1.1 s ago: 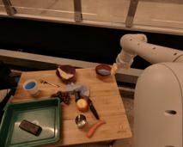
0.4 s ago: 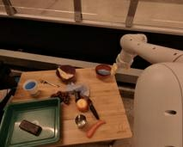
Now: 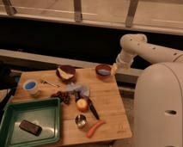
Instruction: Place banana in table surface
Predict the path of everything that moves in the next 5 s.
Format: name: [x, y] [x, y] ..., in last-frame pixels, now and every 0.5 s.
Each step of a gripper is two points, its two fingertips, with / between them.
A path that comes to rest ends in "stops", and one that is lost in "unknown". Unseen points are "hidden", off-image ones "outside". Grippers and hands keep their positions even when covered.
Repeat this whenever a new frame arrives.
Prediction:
robot's right gripper: [113, 74]/[126, 72] [113, 74]/[126, 72] [113, 74]/[126, 72] [106, 72]/[118, 68] [90, 70]/[102, 64] [76, 68]/[87, 62] [75, 68]/[85, 62] [68, 69]/[78, 62] [61, 71]/[71, 63] [60, 71]/[69, 65] [60, 75]/[69, 69]

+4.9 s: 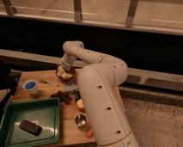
yellow banana: [65, 75] [65, 75] [65, 73] [65, 71] [65, 70] [70, 65] [80, 68] [92, 72] [94, 72] [95, 79] [95, 85]
purple bowl: [66, 73] [66, 73] [67, 72] [68, 71] [69, 70] stops
robot's right gripper: [60, 75]/[69, 69] [60, 76]/[69, 70] [63, 76]/[67, 73] [65, 73]/[66, 73] [65, 70]/[66, 70] [69, 67]/[69, 66] [82, 67]/[82, 66] [93, 73]/[93, 73] [93, 74]/[94, 74] [95, 79]/[96, 79] [90, 85]/[96, 83]

